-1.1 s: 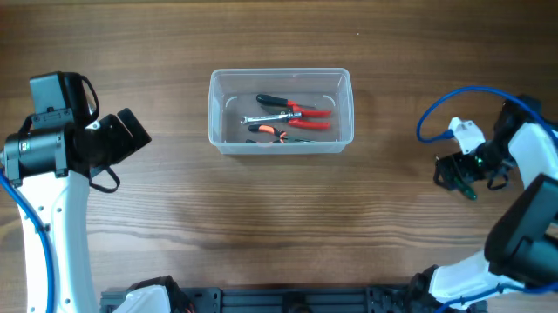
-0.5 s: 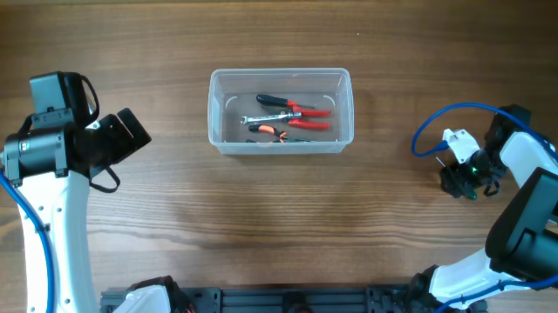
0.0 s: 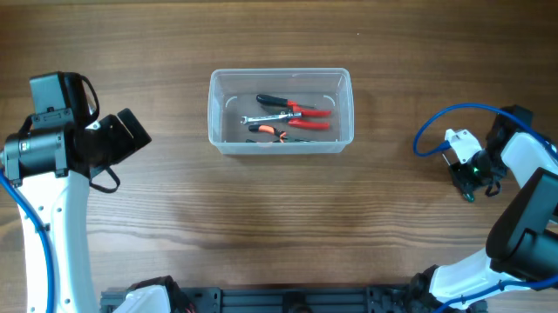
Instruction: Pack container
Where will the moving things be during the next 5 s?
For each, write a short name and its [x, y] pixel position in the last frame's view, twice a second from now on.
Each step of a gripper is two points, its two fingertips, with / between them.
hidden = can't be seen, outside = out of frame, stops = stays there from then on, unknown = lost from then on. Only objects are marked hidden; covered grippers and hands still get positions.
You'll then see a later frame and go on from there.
green-handled screwdriver: [460, 182] [457, 141] hidden [299, 136] stops
left gripper: [127, 110]/[150, 140] [127, 110]/[150, 140] [127, 110]/[150, 140] [128, 110]/[151, 141] [146, 97]/[163, 130] [175, 74]/[184, 111] [150, 112]/[173, 130] [112, 165]/[153, 158] stops
right gripper: [458, 183]/[465, 178] [454, 143]/[462, 141] [346, 124]/[349, 118] [307, 132]/[307, 125] [344, 106]/[343, 92] [415, 51]/[415, 24] [415, 114]/[416, 80] [398, 207]/[398, 167] [420, 185]/[473, 179] [403, 162]/[462, 159] [391, 161]/[446, 154]

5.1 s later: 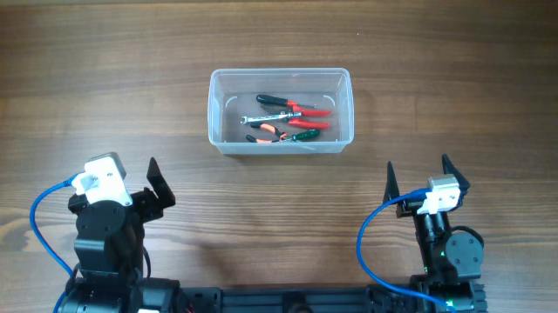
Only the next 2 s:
left gripper: [112, 165]/[153, 158] [111, 174]/[154, 167] [114, 175]/[161, 168] [130, 167]/[181, 163] [152, 166]/[201, 170]

